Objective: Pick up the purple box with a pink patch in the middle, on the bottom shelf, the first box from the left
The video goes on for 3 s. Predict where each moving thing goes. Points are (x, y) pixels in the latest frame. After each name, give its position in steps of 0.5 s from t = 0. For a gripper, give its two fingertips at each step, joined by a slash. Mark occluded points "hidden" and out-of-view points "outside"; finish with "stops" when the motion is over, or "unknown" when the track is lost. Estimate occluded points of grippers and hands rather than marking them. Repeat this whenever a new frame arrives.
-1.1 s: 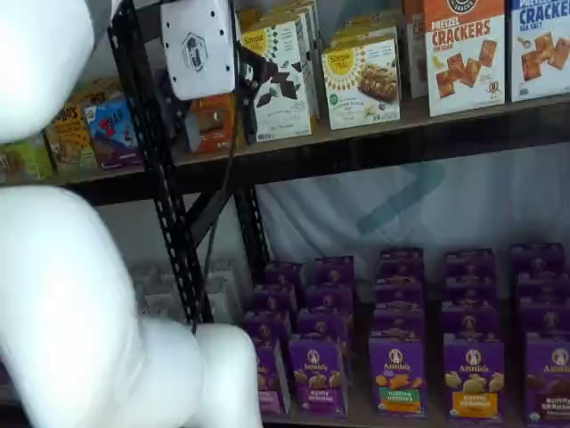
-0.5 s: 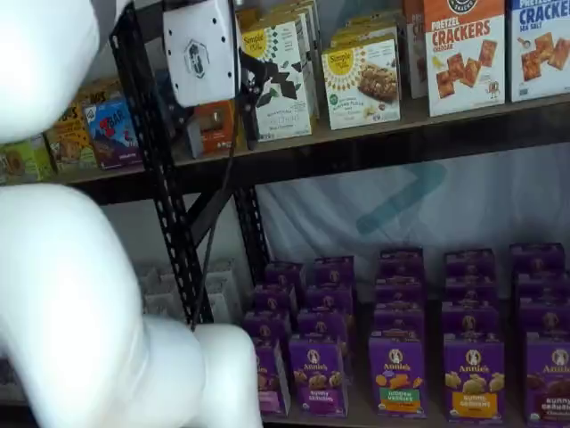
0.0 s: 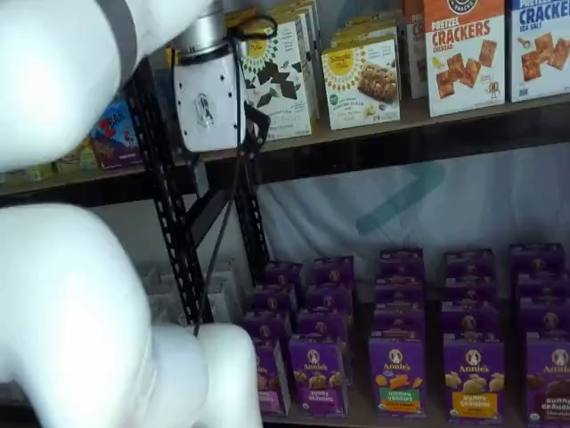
gripper: (204, 189)/(252, 185) (211, 237)/(256, 237) (226, 282)/(268, 283) (241, 320)/(281, 322) (258, 345)/(296, 344) (263, 363)/(299, 364) (258, 372)/(293, 373)

